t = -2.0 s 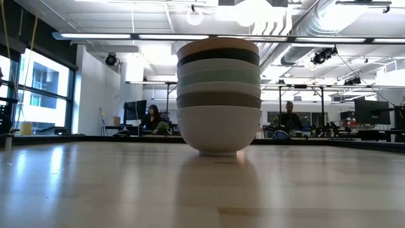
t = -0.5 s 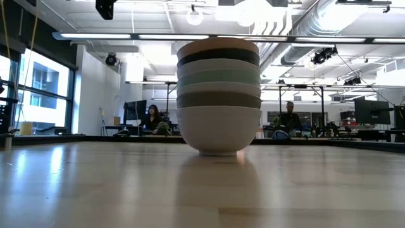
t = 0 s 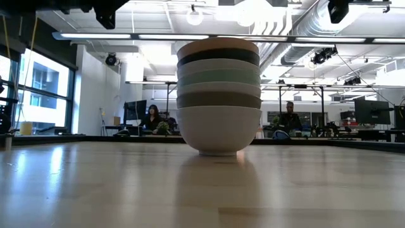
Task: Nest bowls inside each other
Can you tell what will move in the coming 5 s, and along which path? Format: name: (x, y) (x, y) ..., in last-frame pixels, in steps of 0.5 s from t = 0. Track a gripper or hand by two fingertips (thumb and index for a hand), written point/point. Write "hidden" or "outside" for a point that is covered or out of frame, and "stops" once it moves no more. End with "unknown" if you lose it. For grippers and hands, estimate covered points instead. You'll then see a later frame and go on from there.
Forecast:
left robot hand: (110, 27)/(131, 0) (104, 48)/(129, 21) (102, 54)/(127, 28) (101, 53)/(126, 27) (100, 52)/(123, 23) (100, 55)/(124, 24) (97, 49)/(121, 16) (92, 50)/(116, 17) (87, 53)/(110, 20) (80, 61)/(105, 38) (82, 62)/(107, 37)
right robot hand: (335, 22)/(316, 0) (340, 39)/(322, 10) (342, 51)/(323, 22) (342, 53)/(320, 25) (343, 53)/(318, 26) (345, 55)/(317, 29) (347, 62)/(315, 35) (347, 65)/(315, 37) (347, 67)/(315, 38) (349, 73)/(315, 46) (349, 74)/(315, 47)
robot's left gripper: outside (129, 20)/(121, 10) (127, 25)/(122, 18) (125, 36)/(120, 30) (124, 28)/(119, 22) (121, 15)/(116, 6) (125, 21)/(122, 12) (119, 15)/(116, 7) (110, 17)/(104, 6) (106, 35)/(99, 26) (108, 29)/(102, 21)
robot's right gripper: outside (330, 1)/(318, 14) (332, 17)/(321, 26) (330, 17)/(320, 25) (324, 19)/(317, 27) (321, 19)/(316, 26) (318, 25)/(314, 35) (317, 27)/(314, 37) (317, 27)/(314, 38) (317, 35)/(313, 46) (317, 35)/(313, 46)

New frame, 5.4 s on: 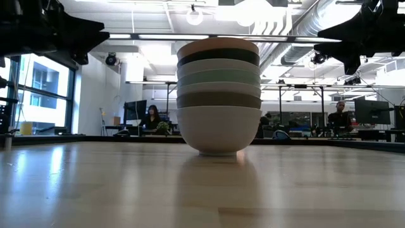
left robot hand: (84, 63)/(108, 35) (85, 68)/(108, 41) (85, 71)/(108, 44) (87, 66)/(104, 34) (86, 66)/(105, 35) (86, 65)/(106, 36) (86, 68)/(108, 41) stops
right robot hand: (349, 74)/(315, 47) (350, 79)/(315, 54) (351, 83)/(315, 59) (349, 81)/(315, 58) (348, 77)/(315, 57) (346, 73)/(315, 56) (346, 73)/(315, 56) stops
robot's left gripper: (109, 34)/(104, 27) (108, 40)/(104, 35) (108, 43)/(104, 37) (104, 33)/(97, 25) (95, 20)/(84, 13) (101, 24)/(92, 17) (109, 40)/(104, 34) (107, 41)/(101, 35) stops
robot's right gripper: (316, 36)/(313, 47) (316, 44)/(313, 54) (318, 51)/(314, 61) (321, 48)/(316, 58) (322, 49)/(316, 56) stops

